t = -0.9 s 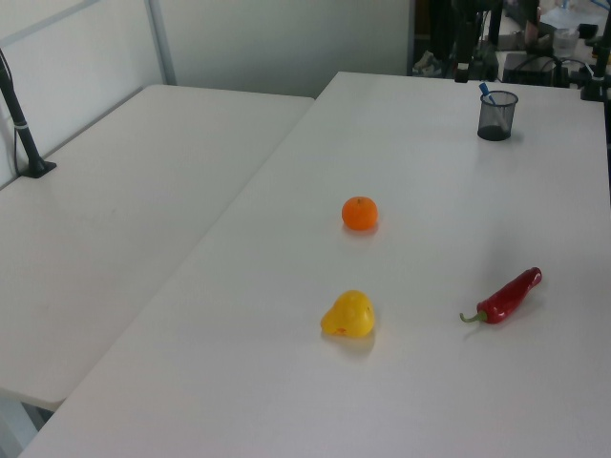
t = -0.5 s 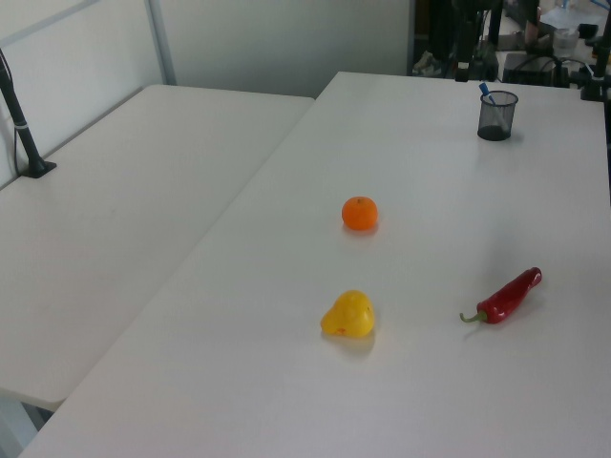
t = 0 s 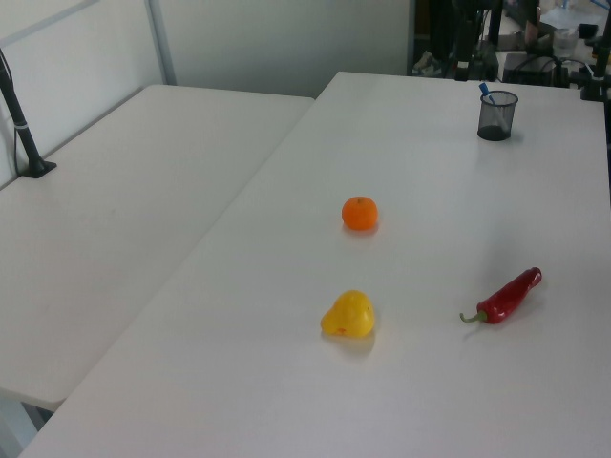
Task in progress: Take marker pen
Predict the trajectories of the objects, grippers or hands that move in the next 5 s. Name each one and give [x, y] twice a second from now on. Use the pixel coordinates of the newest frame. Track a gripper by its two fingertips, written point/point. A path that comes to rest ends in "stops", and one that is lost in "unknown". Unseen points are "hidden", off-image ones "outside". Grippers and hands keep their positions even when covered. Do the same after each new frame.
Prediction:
blue and white marker pen: [495, 109] [495, 109] [495, 109] [495, 109] [495, 109] [495, 109] [495, 109] [495, 109] [495, 109] [496, 110] [493, 83]
black robot gripper: [461, 79]/[465, 57] [463, 75]/[466, 53] [455, 60]/[462, 41] [455, 44]/[463, 28] [454, 45]/[465, 31] [465, 49]/[477, 37] [474, 65]/[485, 53] [478, 83]/[487, 70] [478, 94]/[487, 82] [480, 94]/[484, 87] [479, 63]/[482, 58]

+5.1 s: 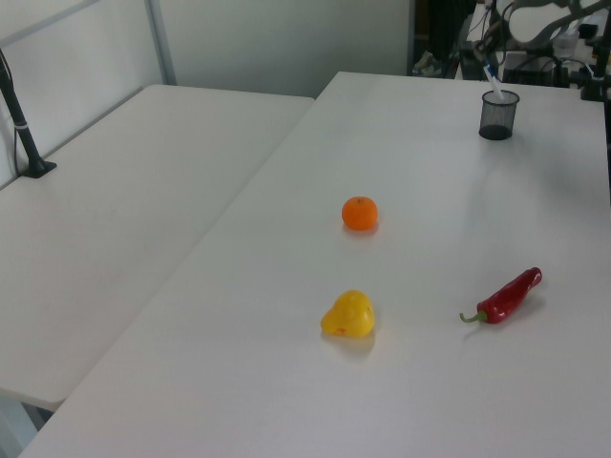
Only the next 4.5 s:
blue and white marker pen: [493, 79] [482, 61] [472, 104] [460, 160] [443, 196] [436, 209] [433, 214] stops
black robot gripper: [478, 59]/[482, 54] [468, 39]/[472, 34] [449, 88]/[453, 82] [433, 147]/[436, 140] [415, 186]/[418, 179] [406, 204]/[410, 197] [412, 191]/[416, 181] [436, 132]/[443, 113] [484, 61]/[487, 42] [470, 60]/[473, 40]

